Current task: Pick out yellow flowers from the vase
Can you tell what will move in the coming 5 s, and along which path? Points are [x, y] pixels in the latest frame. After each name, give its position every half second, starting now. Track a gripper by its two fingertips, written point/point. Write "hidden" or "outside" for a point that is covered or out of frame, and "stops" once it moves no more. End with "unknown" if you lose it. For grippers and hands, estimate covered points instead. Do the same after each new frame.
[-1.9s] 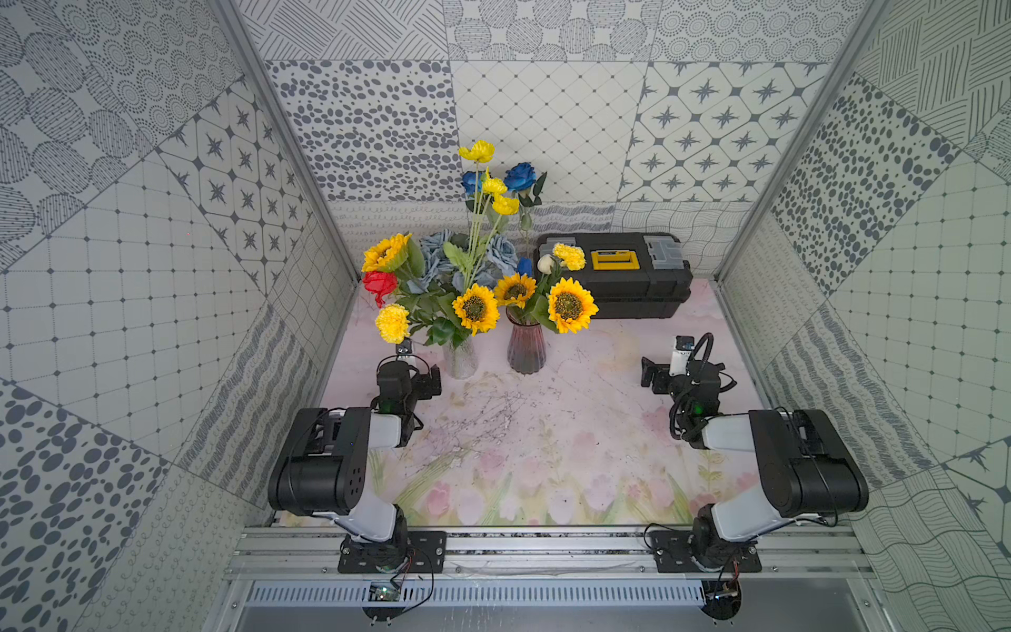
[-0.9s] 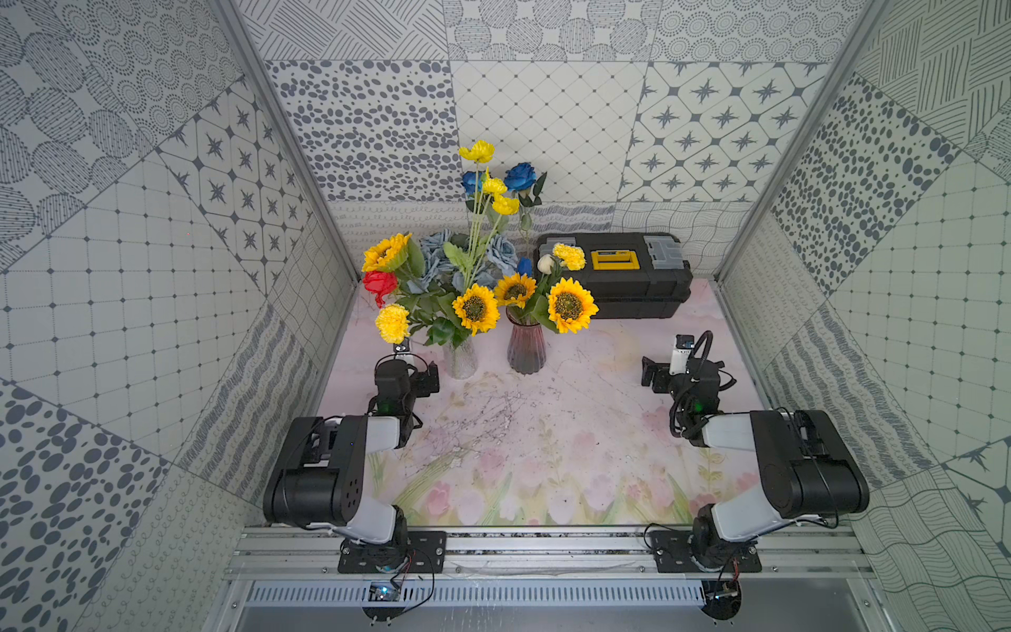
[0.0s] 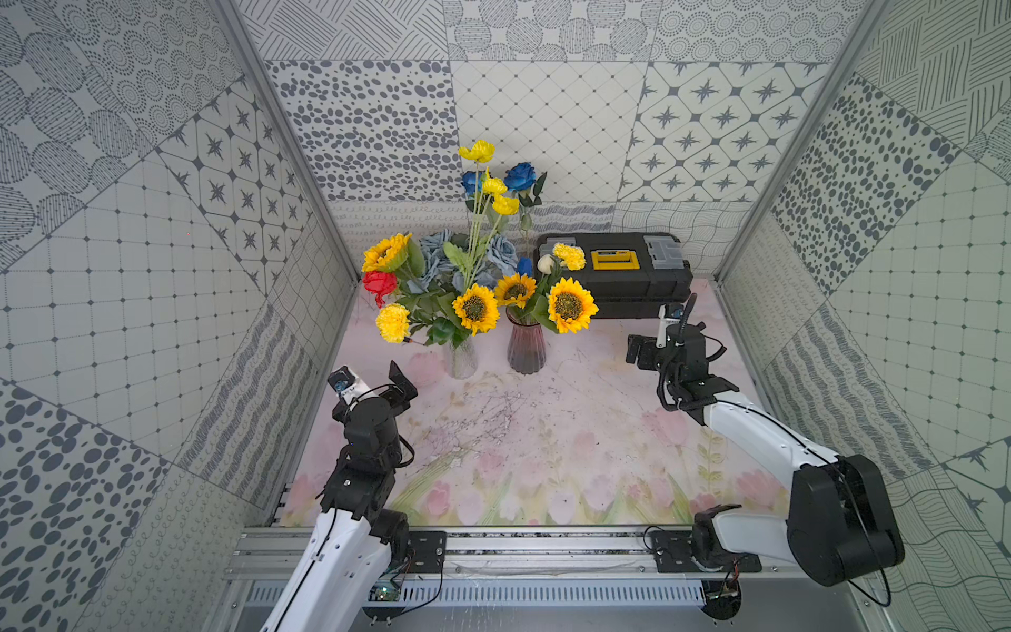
yellow carnation: [414, 332] [414, 332] [417, 332] [422, 329] [418, 322] [411, 320] [403, 318] [396, 316] [380, 306] [401, 297] [450, 326]
robot's left gripper: [353, 387]/[392, 364] [379, 378]/[411, 361] [413, 338]/[434, 333] [422, 321]/[436, 319] [426, 311]/[427, 311] [421, 310]/[422, 310] [409, 305]/[410, 305] [406, 305]/[407, 305] [389, 291]/[390, 291] [414, 286]/[415, 286] [465, 313]/[465, 314]
robot's right gripper: [631, 337]/[669, 341] [625, 343]/[663, 346] [619, 346]/[656, 349] [617, 348]/[653, 351] [616, 349]/[652, 351] [615, 351]/[651, 353] [614, 350]/[650, 352] [613, 349]/[649, 351] [613, 349]/[648, 352] [598, 346]/[634, 341] [571, 391]/[602, 366]

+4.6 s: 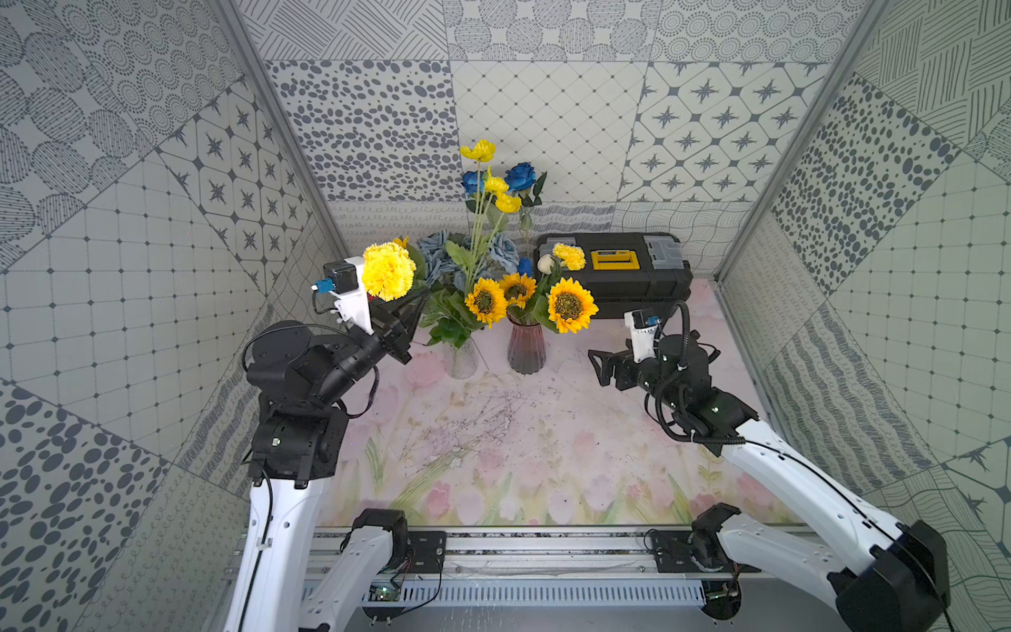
yellow carnation: [411, 295] [464, 337] [472, 352] [475, 358] [480, 352] [470, 340] [487, 315] [623, 261] [641, 288] [626, 340] [614, 380]
robot's left gripper: [427, 289]/[428, 289] [473, 325]/[474, 325] [485, 351]/[485, 351] [489, 344]/[489, 344] [488, 341]/[493, 348] [474, 335]/[490, 350] [461, 329]/[483, 344] [452, 325]/[477, 338] stops
robot's right gripper: [591, 352]/[627, 342] [563, 405]/[590, 376] [509, 441]/[521, 403] [494, 433]/[499, 416] [498, 418]/[499, 416] [513, 402]/[514, 400] [547, 365]/[548, 364] [623, 329]/[625, 328] [644, 333]/[646, 333] [619, 389]/[620, 390] [618, 413]/[620, 414]

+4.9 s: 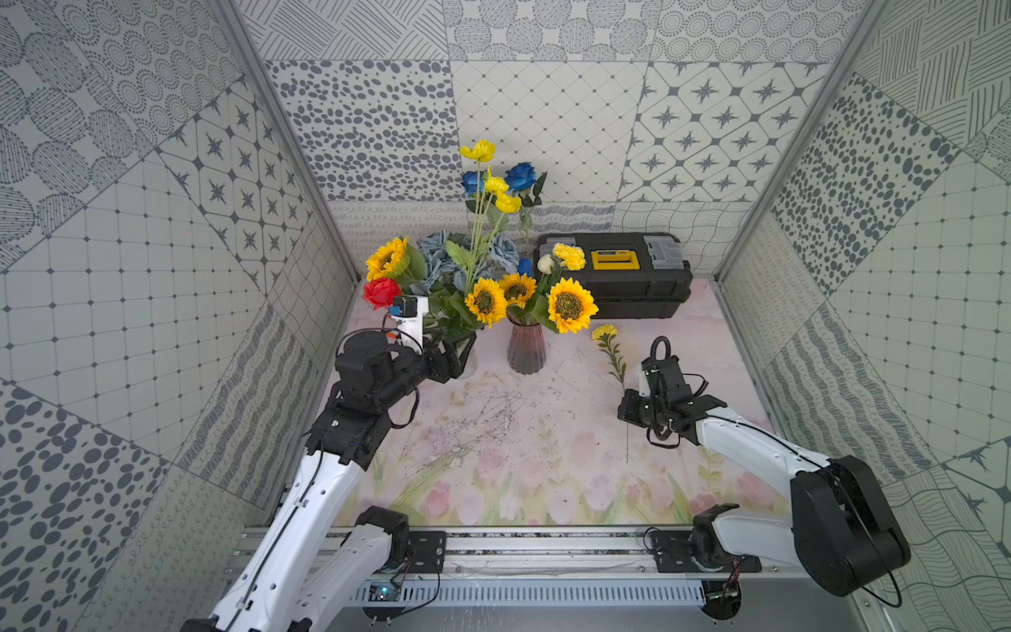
robot's left gripper: [447, 328]/[474, 334] [447, 329]/[475, 334] [457, 329]/[483, 336] [406, 318]/[440, 322] [338, 305]/[367, 293] [422, 296]/[445, 291] [428, 287]/[452, 285] [433, 301]/[461, 304] [421, 298]/[449, 292] [412, 285]/[437, 278] [424, 272]/[427, 271]
robot's right gripper: [619, 409]/[620, 410] [614, 416]/[624, 420] [610, 380]/[640, 388] [605, 372]/[636, 380] stops

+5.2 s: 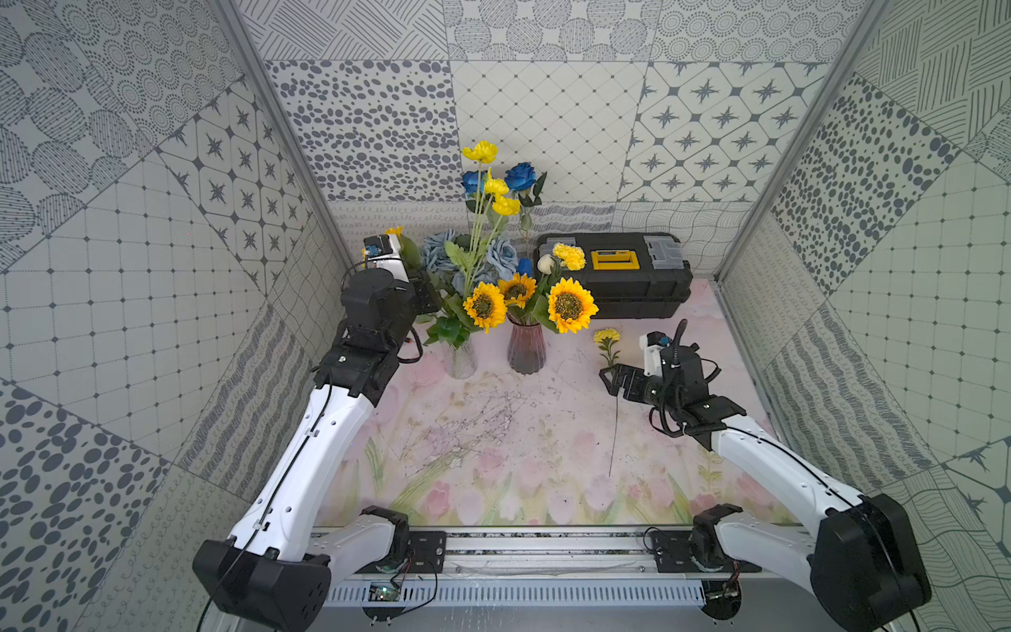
long-stemmed sunflower: [411, 269] [409, 269] [409, 270] [412, 266] [400, 257] [378, 230] [336, 222] [385, 266] [437, 327] [463, 368] [494, 376]
robot's left gripper: [423, 269]/[424, 268] [406, 260]/[431, 258] [412, 266]/[440, 262] [424, 260]/[425, 260] [415, 247]/[416, 247] [397, 219]/[397, 219] [361, 206]/[363, 206] [380, 238]/[381, 239] [446, 285]/[447, 286] [466, 336]/[466, 337] [479, 340]/[479, 341]
robot's right gripper: [601, 372]/[632, 379] [601, 372]/[631, 379] [601, 372]/[631, 379] [600, 371]/[630, 378] [600, 372]/[630, 379] [599, 372]/[629, 379] [599, 372]/[628, 379] [597, 371]/[625, 377] [612, 353]/[645, 352] [575, 371]/[585, 349] [514, 440]/[510, 408]

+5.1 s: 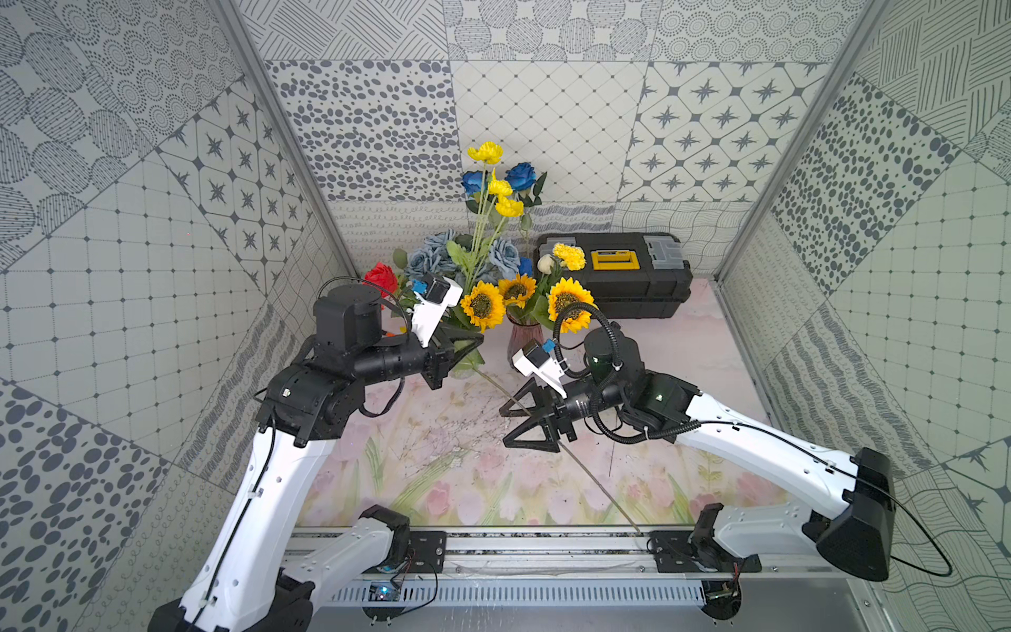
long-stemmed sunflower: [502, 376] [499, 357] [505, 342] [577, 304] [663, 298] [631, 359] [618, 372] [622, 373] [628, 378] stops
robot's left gripper: [482, 338]/[482, 339] [482, 326]/[483, 326] [448, 303]/[486, 333] [404, 292]/[454, 308] [403, 294]/[453, 306] [412, 296]/[460, 306] [430, 295]/[474, 306] [408, 329]/[454, 339] [410, 337]/[455, 346] [416, 331]/[461, 339] [430, 327]/[472, 332]
robot's right gripper: [505, 441]/[502, 413] [503, 430]/[502, 422] [502, 426]/[502, 419] [541, 386]/[542, 376] [625, 347]/[632, 347] [600, 403]/[606, 405] [600, 400]/[607, 401] [618, 406]/[625, 406] [614, 408]/[632, 408] [614, 389]/[648, 389] [620, 380]/[657, 383]

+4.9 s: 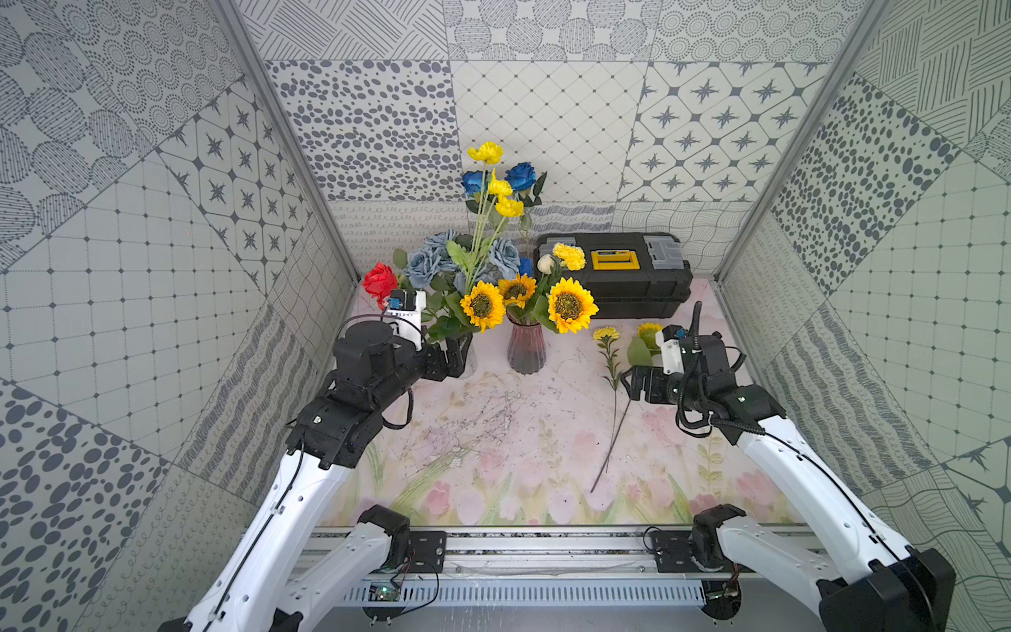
dark-centred sunflower: [475, 316] [475, 316] [475, 316] [475, 316] [478, 314] [476, 308] [470, 300] stops
robot's left gripper: [427, 328]/[470, 334] [440, 331]/[478, 342] [453, 339]/[486, 353] [443, 315]/[471, 322] [458, 306]/[479, 312] [468, 302]/[474, 304] [466, 296]/[468, 297] [464, 283]/[466, 284] [463, 277]/[466, 278] [453, 262]/[458, 264] [444, 245]/[446, 246]
robot's right gripper: [622, 377]/[659, 380] [617, 382]/[652, 386] [612, 381]/[645, 385] [609, 386]/[642, 390] stops

